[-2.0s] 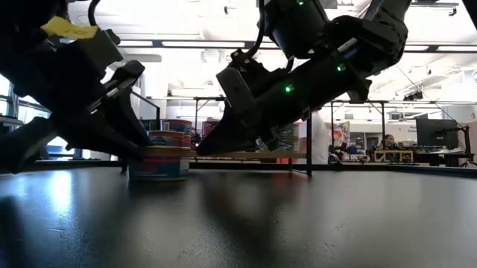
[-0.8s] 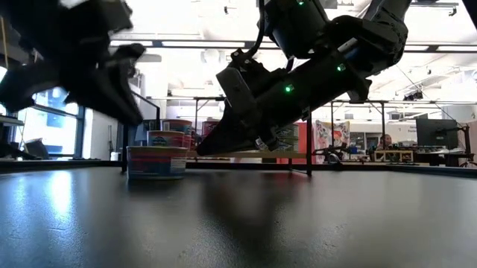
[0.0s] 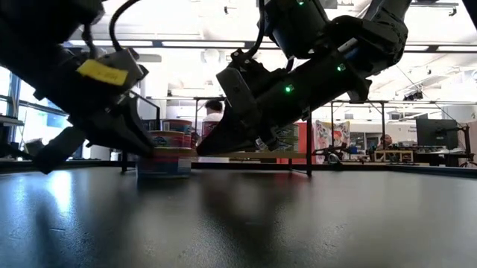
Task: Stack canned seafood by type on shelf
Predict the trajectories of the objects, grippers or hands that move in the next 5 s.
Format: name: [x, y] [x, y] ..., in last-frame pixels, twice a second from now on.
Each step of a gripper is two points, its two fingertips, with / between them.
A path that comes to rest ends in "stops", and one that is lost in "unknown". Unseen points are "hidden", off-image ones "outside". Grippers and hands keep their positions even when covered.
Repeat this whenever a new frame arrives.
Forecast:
blue and orange seafood can: [164, 163] [153, 162] [157, 162] [158, 162] [159, 162] [160, 147] [160, 121] [165, 113] [167, 119] [165, 123] [165, 123]
left gripper: [149, 156]/[155, 148] [139, 124]/[142, 120] [129, 154]/[138, 148] [141, 154]/[148, 148] [153, 155]/[158, 148] [154, 138]/[159, 132] [157, 112]/[162, 108] [166, 105]/[170, 103] [169, 112]/[173, 110] [167, 110]/[171, 108] [171, 79]/[174, 76]
right gripper: [199, 155]/[197, 150] [199, 155]/[197, 150] [199, 155]/[197, 150] [199, 155]/[197, 150] [200, 156]/[197, 150] [200, 156]/[198, 150] [200, 156]/[198, 150] [201, 157]/[198, 151] [201, 158]/[198, 152] [207, 147]/[204, 142] [235, 92]/[232, 86]

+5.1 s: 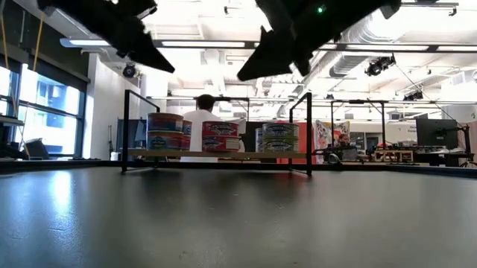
left gripper: [172, 72]/[174, 70] [171, 78]/[173, 75] [170, 84]/[172, 79] [170, 86]/[171, 82] [169, 88]/[171, 83] [169, 87]/[171, 83] [169, 87]/[170, 82] [160, 88]/[162, 84] [147, 89]/[150, 86] [133, 89]/[136, 86] [144, 89]/[146, 85]
right gripper: [241, 80]/[238, 75] [233, 101]/[235, 98] [226, 122]/[232, 121] [216, 119]/[221, 117] [210, 114]/[213, 111] [218, 122]/[223, 120] [221, 125]/[225, 124] [206, 110]/[209, 108] [232, 101]/[232, 98] [287, 99]/[284, 95] [342, 107]/[340, 103]

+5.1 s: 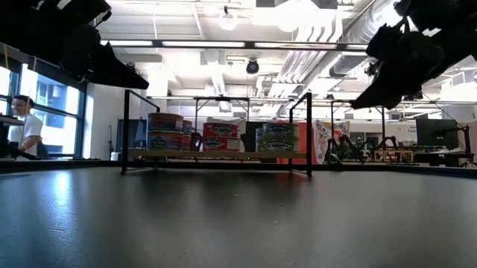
left gripper: [146, 89]/[148, 85] [147, 89]/[149, 85] [150, 86]/[153, 81] [154, 76]/[156, 69] [144, 75]/[145, 68] [135, 76]/[135, 68] [130, 74]/[130, 66] [124, 69]/[124, 61] [124, 66]/[124, 59] [122, 68]/[121, 63] [121, 69]/[121, 63]
right gripper: [353, 109]/[351, 104] [387, 57]/[385, 52] [396, 50]/[394, 45] [393, 56]/[391, 51] stops

